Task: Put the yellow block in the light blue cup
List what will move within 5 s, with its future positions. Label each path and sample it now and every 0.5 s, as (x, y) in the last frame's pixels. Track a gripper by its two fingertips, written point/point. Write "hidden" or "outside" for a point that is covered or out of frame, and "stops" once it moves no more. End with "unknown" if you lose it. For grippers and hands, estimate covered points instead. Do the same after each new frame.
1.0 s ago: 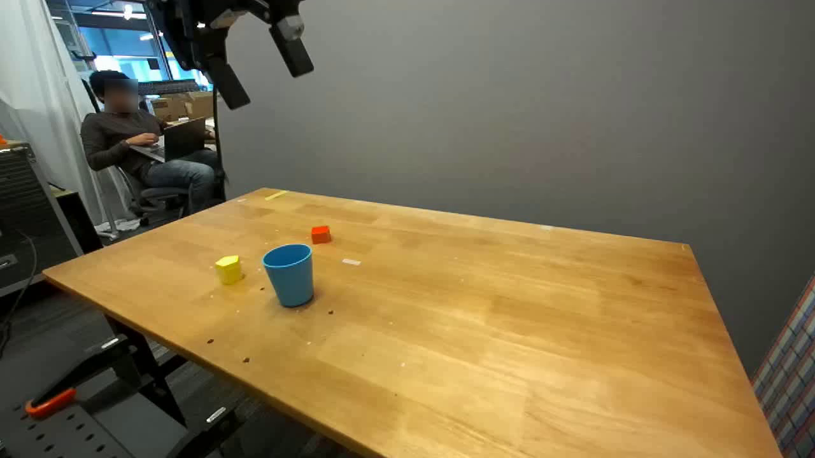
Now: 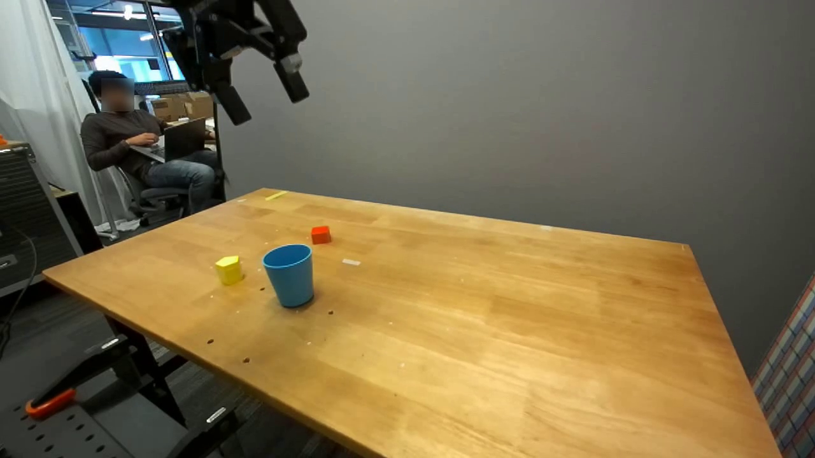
yellow block: (229, 270) (229, 270) (229, 270) (229, 270) (229, 270) (238, 262) (283, 229) (306, 223) (287, 235) hidden hidden
gripper: (301, 95)/(247, 119) (232, 194)/(186, 196) (218, 237)/(174, 235) (231, 271)/(188, 268) (249, 274)/(210, 279) (247, 272)/(225, 277) (304, 230)/(285, 234) (328, 234)/(312, 237) (300, 241)/(286, 243) (282, 245)/(264, 243) (285, 231)/(256, 230)

